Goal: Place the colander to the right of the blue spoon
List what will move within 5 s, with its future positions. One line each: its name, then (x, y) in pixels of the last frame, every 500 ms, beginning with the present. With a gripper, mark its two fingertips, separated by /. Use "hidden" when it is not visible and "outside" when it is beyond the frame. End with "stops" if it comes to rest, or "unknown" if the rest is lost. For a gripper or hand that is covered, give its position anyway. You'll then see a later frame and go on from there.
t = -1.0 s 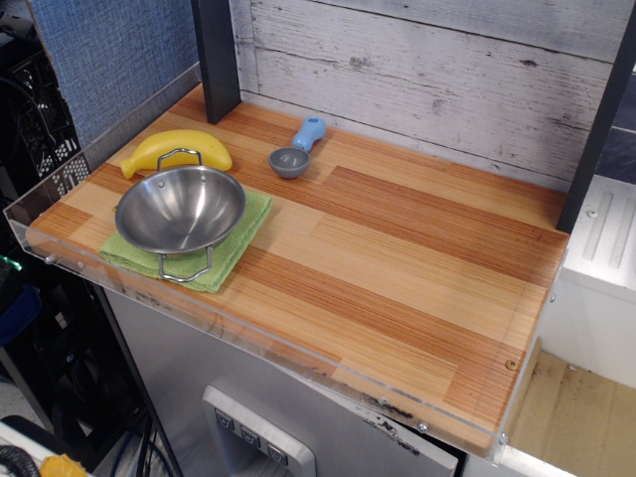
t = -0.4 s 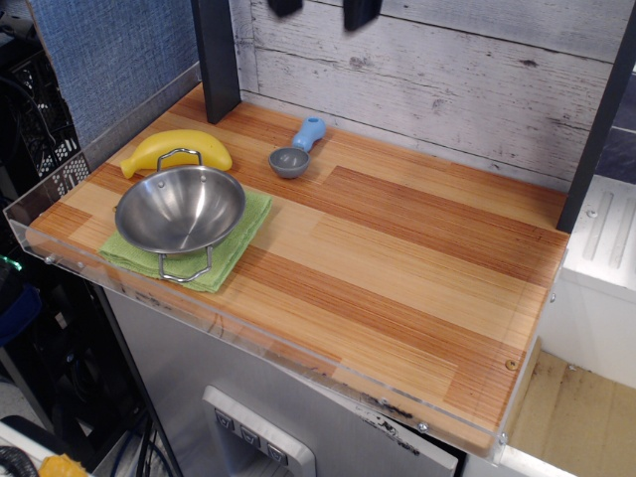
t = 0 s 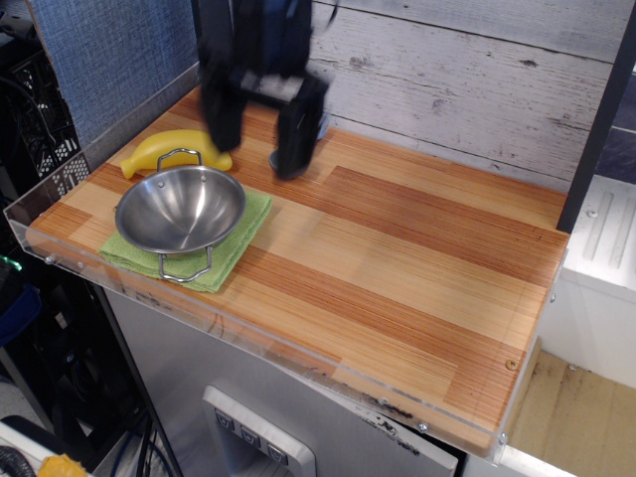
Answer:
steel two-handled bowl: (181, 212) (181, 212) (181, 212) (184, 213) (186, 208) (211, 182) (237, 156) (345, 163) (405, 210) (423, 207) (439, 201)
black robot gripper: (226, 150)/(287, 178) (222, 191)/(280, 219) (218, 232)/(272, 259) (221, 240)/(251, 255) (219, 235)/(237, 249) (241, 187)/(258, 200) (264, 140)/(279, 150) (379, 154)/(395, 165) (441, 206)/(456, 218) (464, 221)/(480, 233) (478, 218)/(493, 231)

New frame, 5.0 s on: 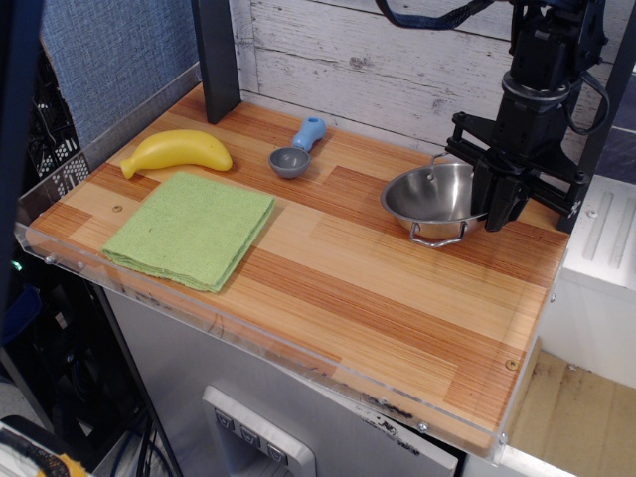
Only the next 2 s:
steel two-handled bowl: (439, 201) (449, 205) (460, 208) stops
black robot gripper: (478, 218)/(493, 231) (482, 213)/(508, 230) (476, 155)/(545, 190) (411, 37)/(492, 58) (348, 0)/(421, 20)

